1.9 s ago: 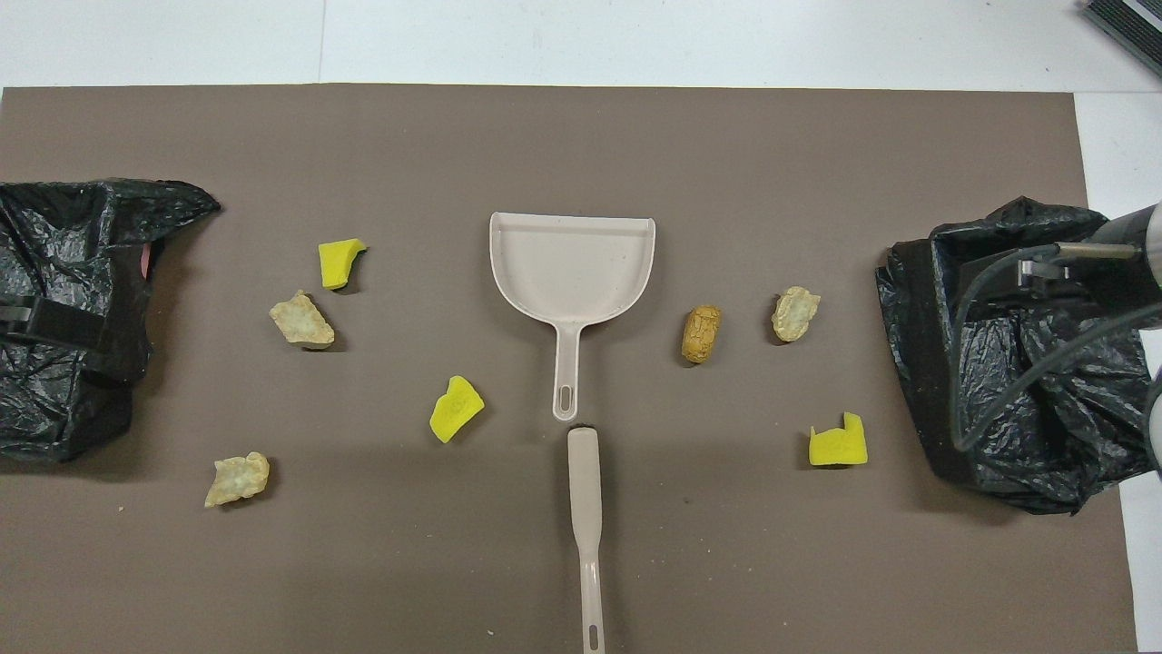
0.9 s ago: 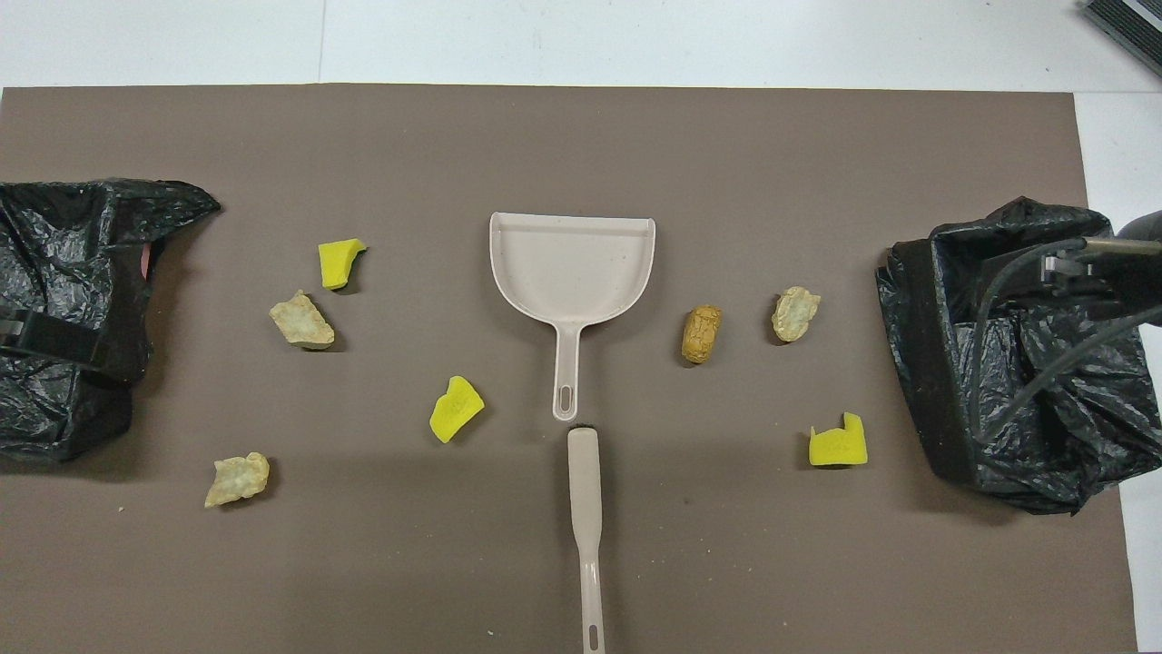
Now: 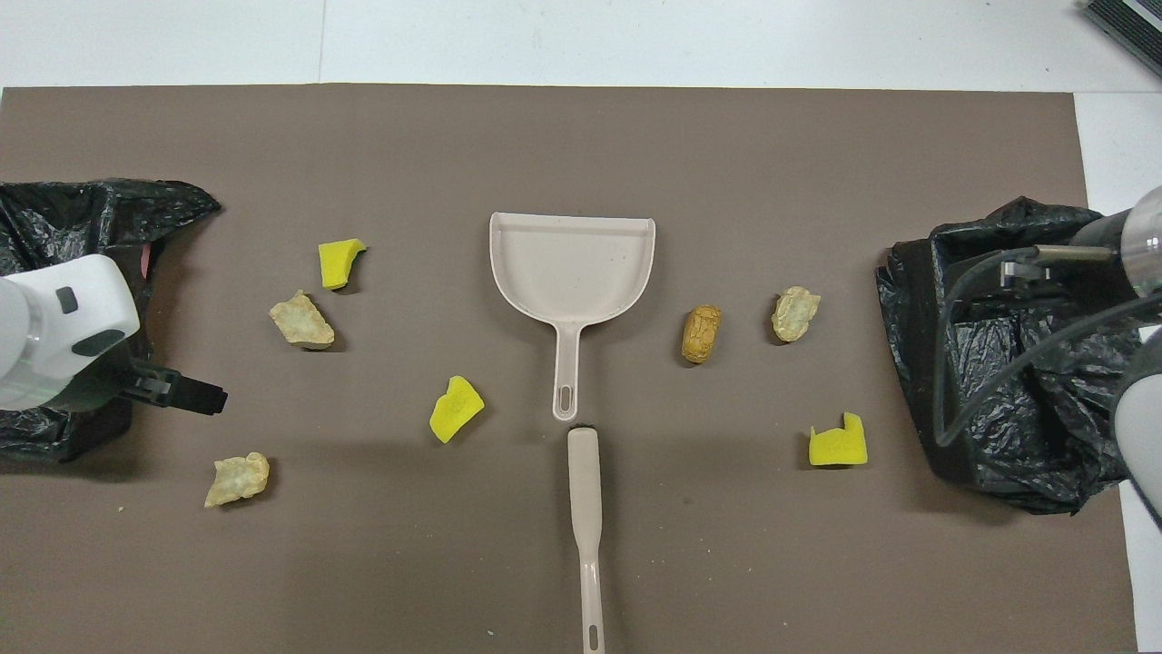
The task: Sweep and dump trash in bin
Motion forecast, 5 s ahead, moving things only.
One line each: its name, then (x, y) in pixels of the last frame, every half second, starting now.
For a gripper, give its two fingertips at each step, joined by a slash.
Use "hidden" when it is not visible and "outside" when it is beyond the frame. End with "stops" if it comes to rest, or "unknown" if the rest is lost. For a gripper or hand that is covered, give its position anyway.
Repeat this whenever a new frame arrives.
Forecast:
beige dustpan: (572, 287) (572, 287) (572, 287) (572, 287) (570, 286) (563, 267) (594, 248) (622, 269) (627, 292) (614, 327) (605, 361)
beige hand brush: (586, 536) (586, 536) (586, 536) (586, 536) (586, 536) (586, 536) (583, 537) (555, 542) (494, 537) (388, 532) (284, 547)
robot's left gripper: (261, 412)/(191, 390) (356, 452)/(291, 416) (438, 487)/(373, 452) (519, 532)/(454, 502) (583, 563)/(515, 543) (618, 574)/(550, 559) (601, 575)/(557, 566) (576, 579)/(557, 575) (488, 569)/(468, 569) (388, 544)/(367, 550) (295, 565)/(273, 576)
robot's right gripper: (1015, 299)/(913, 295) (807, 291)/(723, 280) (651, 331)/(578, 322) (611, 352)/(546, 348) (593, 363)/(557, 361) (582, 348)/(560, 350) (673, 297)/(655, 311) (719, 290)/(710, 312) (719, 304)/(714, 326) (702, 327)/(700, 350) (697, 355)/(697, 378)

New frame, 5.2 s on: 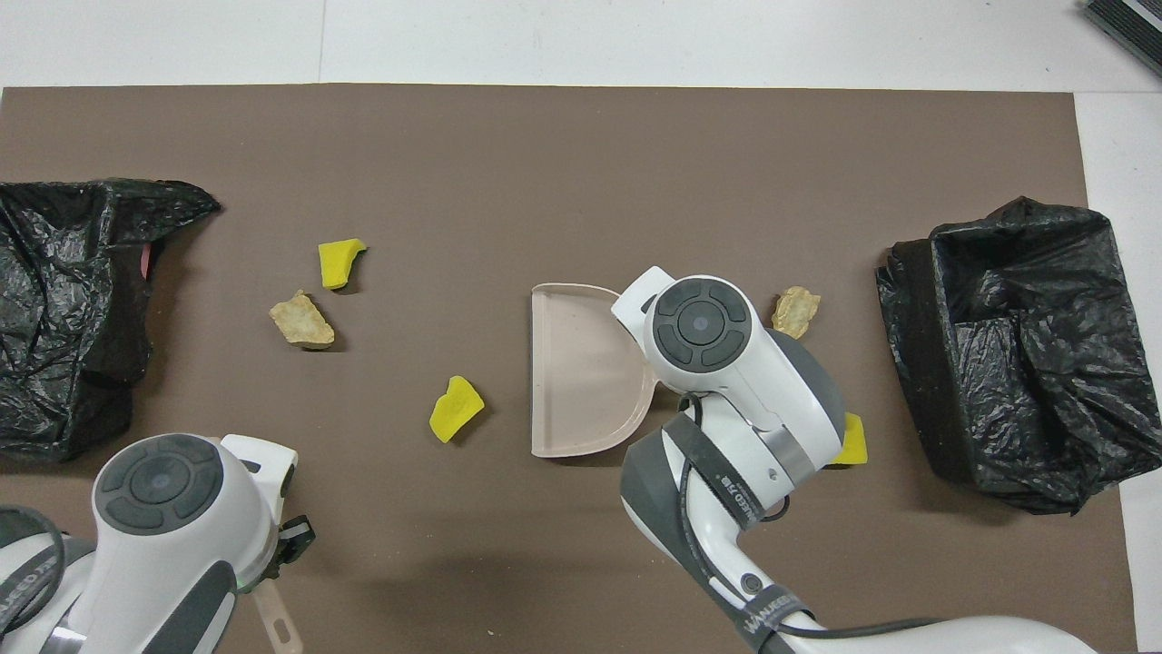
beige hand brush: (249, 558) (200, 561) (251, 498) (275, 477) (382, 457) (515, 449) (504, 423) (413, 388) (288, 337) (252, 314) (331, 340)
small yellow sponge piece: (338, 262) (338, 262) (338, 262) (338, 262) (338, 262) (338, 262) (338, 262) (338, 262) (338, 262) (338, 262) (392, 285)
yellow sponge wedge: (456, 409) (456, 409) (456, 409) (456, 409) (494, 417) (566, 415) (589, 396) stops
pale ridged food chunk: (301, 322) (301, 322) (301, 322) (301, 322) (304, 322) (307, 322) (307, 322) (307, 322) (307, 322) (315, 324) (380, 349)
pale lumpy food chunk: hidden (238, 480) (267, 460) (291, 436) (403, 406) (544, 379) (568, 361) stops
robot's left gripper: (269, 569)/(247, 581) (226, 575)/(204, 585) (278, 513)/(258, 522) (354, 461)/(336, 468) (450, 473)/(432, 478) (543, 474)/(527, 480) (562, 449)/(546, 455) (424, 417)/(405, 420) (279, 372)/(259, 371) (245, 341)/(226, 338) (326, 371)/(308, 367)
robot's right gripper: (693, 357)/(693, 380) (679, 358)/(680, 380) (678, 357)/(679, 380) (677, 356)/(678, 379) (677, 355)/(678, 378) (676, 354)/(677, 376) stops

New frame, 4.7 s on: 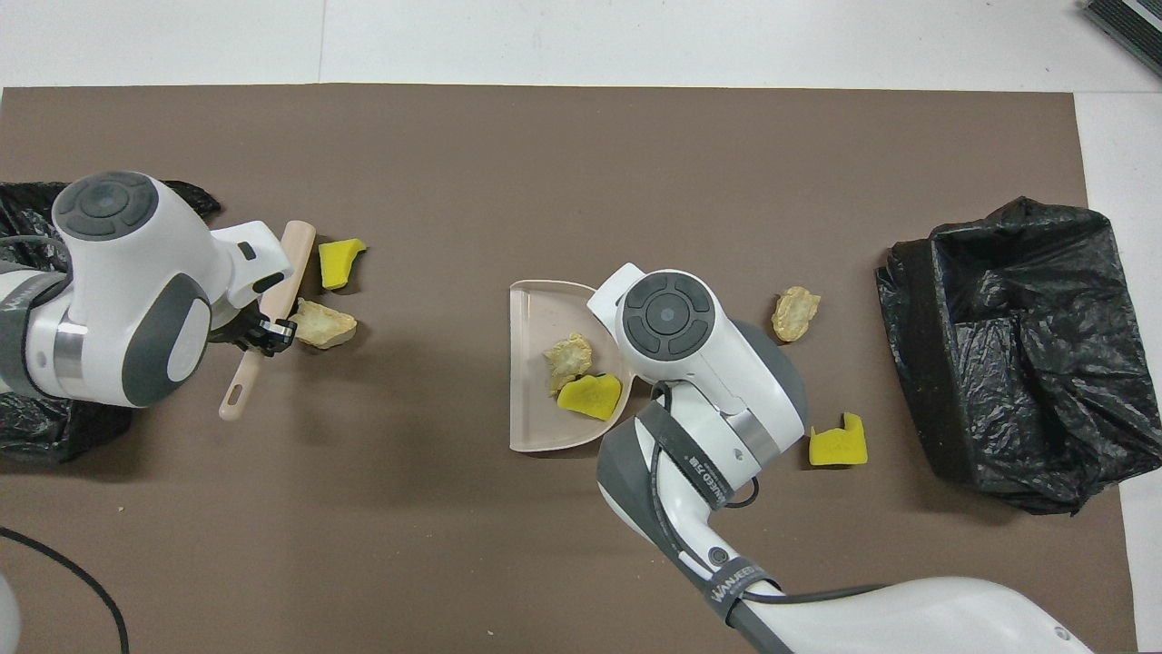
beige dustpan: (586, 363) (585, 365) (585, 365) (582, 357) (581, 350) (608, 327) (719, 285) (921, 289) (1064, 342) (1086, 340) (1114, 344)
beige hand brush: (269, 316) (378, 358) (532, 396) (495, 387) (458, 389) (449, 426) (483, 496) (534, 543) stops
small yellow sponge piece: (338, 262) (432, 303) (554, 325) (525, 316) (510, 311) (541, 294) (655, 262) (873, 274) (1028, 331) (1016, 330) (999, 333)
yellow sponge wedge: (588, 396) (586, 398) (592, 398) (588, 389) (586, 381) (617, 359) (737, 322) (944, 331) (1100, 383) (1080, 384) (1053, 390)
pale ridged food chunk: (321, 325) (425, 367) (559, 427) (540, 400) (531, 380) (564, 355) (681, 322) (884, 332) (1033, 385) (1016, 387) (998, 400)
pale lumpy food chunk: (568, 360) (565, 362) (576, 362) (580, 353) (583, 346) (612, 324) (728, 282) (924, 291) (1075, 340) (1067, 339) (1043, 340)
robot's left gripper: (273, 347)/(255, 343) (382, 387)/(365, 383) (547, 424)/(529, 424) (555, 409)/(537, 414) (455, 425)/(435, 430) (443, 449)/(424, 451) (491, 516)/(472, 517) (552, 580)/(533, 582) (566, 570)/(510, 579) (534, 532)/(460, 544) (434, 469)/(356, 471)
robot's right gripper: (670, 351)/(671, 373) (668, 353)/(668, 375) (668, 353)/(668, 375) (663, 346)/(664, 369) (663, 337)/(663, 359) (682, 321)/(682, 343) (815, 269)/(817, 293) (1027, 274)/(1030, 299) outside outside outside

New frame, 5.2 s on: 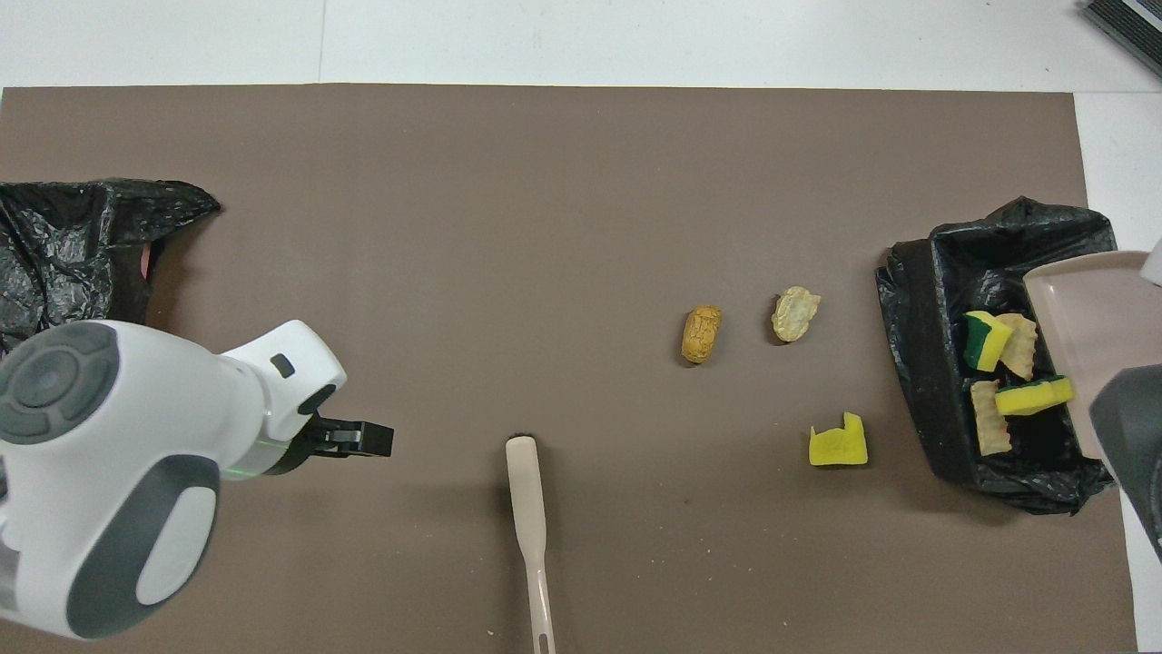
beige dustpan: (1133, 351) (1144, 331) (942, 260) (756, 172) (604, 169) (533, 216) (516, 246) stops
robot's left gripper: (380, 444)/(302, 441) (251, 373)/(167, 373) (201, 351)/(115, 358) (159, 342)/(70, 350) (135, 333)/(44, 336) (139, 334)/(49, 332) (189, 330)/(102, 320) (190, 332)/(103, 322) (205, 354)/(122, 336) (290, 332)/(215, 300) (386, 304)/(318, 276)
robot's right gripper: outside outside (1064, 266)/(1053, 296) (806, 239)/(781, 254) (617, 252)/(593, 254) (537, 295)/(514, 294) (527, 319)/(505, 319) (548, 308)/(487, 304) (569, 384)/(488, 384) (583, 534)/(503, 541) (582, 587)/(515, 599)

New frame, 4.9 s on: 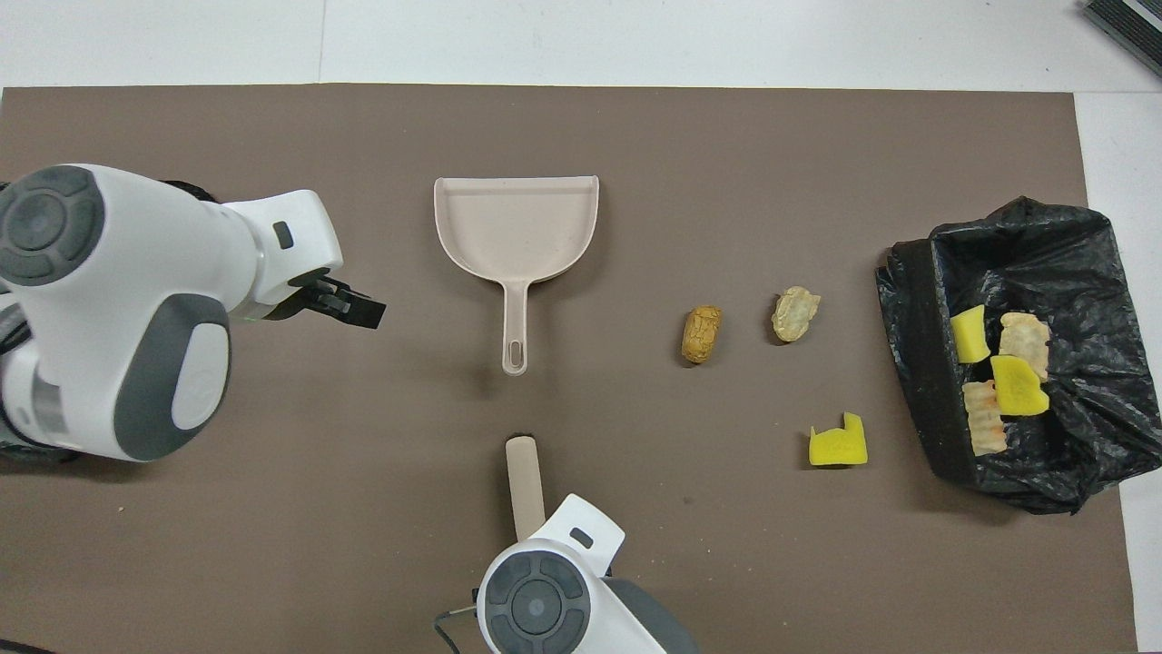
beige dustpan: (516, 249) (516, 249) (516, 249) (517, 249) (486, 223) (467, 237) (453, 263) (476, 319) (552, 374) (566, 381) (565, 383)
beige hand brush: (532, 541) (532, 541) (532, 541) (530, 541) (687, 490) (827, 466) (864, 482) (854, 500) (785, 429) (694, 397) (634, 414)
notched yellow sponge piece: (839, 443) (839, 443) (839, 443) (839, 443) (839, 443) (839, 443) (839, 443) (843, 445) (779, 375) (682, 352) (609, 372)
pale oval food chunk: (793, 312) (793, 312) (793, 312) (793, 312) (793, 312) (793, 312) (793, 312) (793, 312) (787, 302) (771, 289) (768, 287)
golden brown nugget: (699, 332) (699, 332) (699, 332) (699, 332) (699, 332) (699, 332) (699, 332) (699, 332) (699, 332) (657, 323) (578, 337)
robot's left gripper: (369, 306)/(300, 276) (506, 300)/(440, 290) (557, 326)/(495, 322) (524, 330)/(503, 330) (484, 310)/(461, 307) (424, 323)/(403, 312) (348, 337)/(338, 315) (397, 370)/(397, 347) (467, 417)/(461, 394) (479, 429)/(471, 407) (482, 438)/(474, 417)
robot's right gripper: (582, 583)/(513, 595) (564, 605)/(507, 615) (562, 611)/(520, 618) (556, 609)/(537, 612) (673, 568)/(651, 567) (837, 526)/(815, 519) (858, 571)/(837, 561) (837, 558)/(817, 549) (775, 477)/(756, 469) (683, 449)/(665, 444) (652, 477)/(633, 479)

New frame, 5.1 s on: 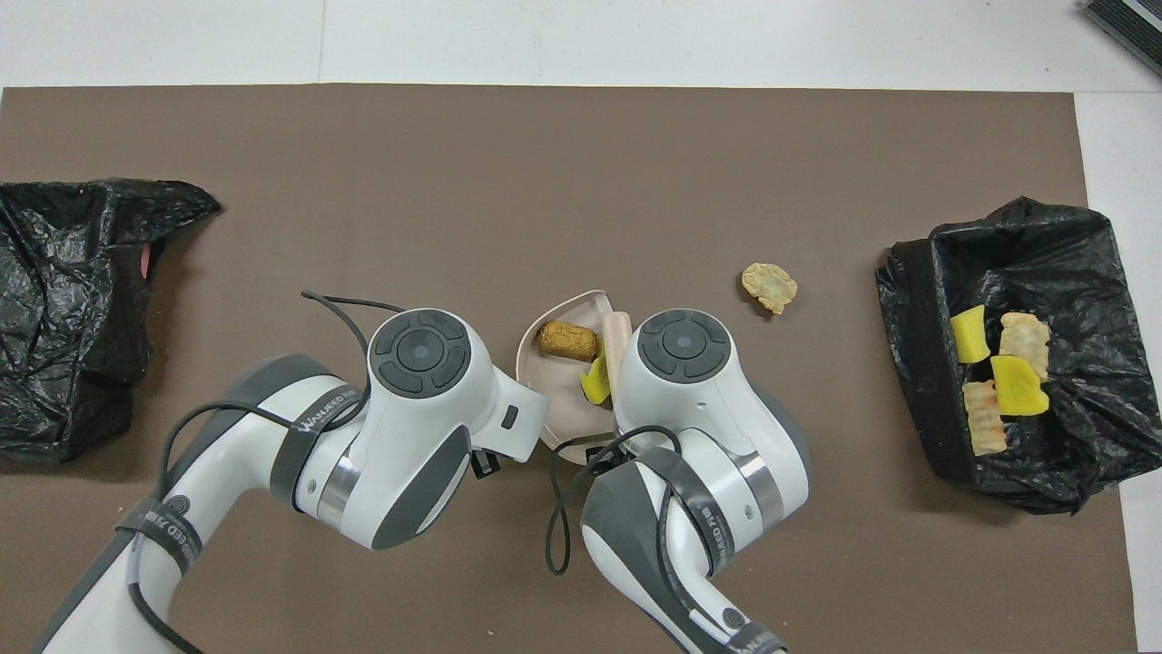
beige dustpan: (565, 383) (576, 383) (576, 383) (577, 381) (575, 379) (566, 363) (537, 336) (493, 323) (305, 323) (126, 345) (32, 347)
beige hand brush: (626, 418) (703, 366) (802, 316) (795, 305) (681, 369) (640, 402) (642, 416) (629, 434) (565, 506) (564, 544) (562, 546)
notched yellow sponge piece: (599, 376) (635, 347) (635, 346) (630, 345) (593, 358) (578, 352) (553, 327) (509, 314) (331, 316) (155, 338) (43, 338)
pale oval food chunk: (768, 287) (768, 287) (768, 287) (751, 297) (635, 365) (579, 389) (547, 370) (500, 358) (311, 362) (134, 388) (31, 384)
golden brown nugget: (566, 340) (565, 343) (565, 343) (564, 341) (561, 339) (554, 328) (527, 300) (486, 284) (312, 278) (134, 301) (30, 300)
robot's left gripper: (484, 437)/(475, 416) (487, 432)/(479, 411) (489, 433)/(480, 412) (490, 434)/(481, 413) (491, 435)/(481, 414) (478, 418)/(470, 397) (440, 380)/(435, 359) (344, 344)/(342, 321) (169, 341)/(172, 316) outside outside
robot's right gripper: (656, 475)/(637, 478) (738, 420)/(718, 424) (841, 364)/(821, 368) (825, 354)/(806, 359) (711, 441)/(694, 447) (686, 469)/(667, 476) (672, 488)/(652, 492) (640, 510)/(619, 512) (575, 592)/(554, 593) (580, 622)/(561, 622) (584, 616)/(556, 618)

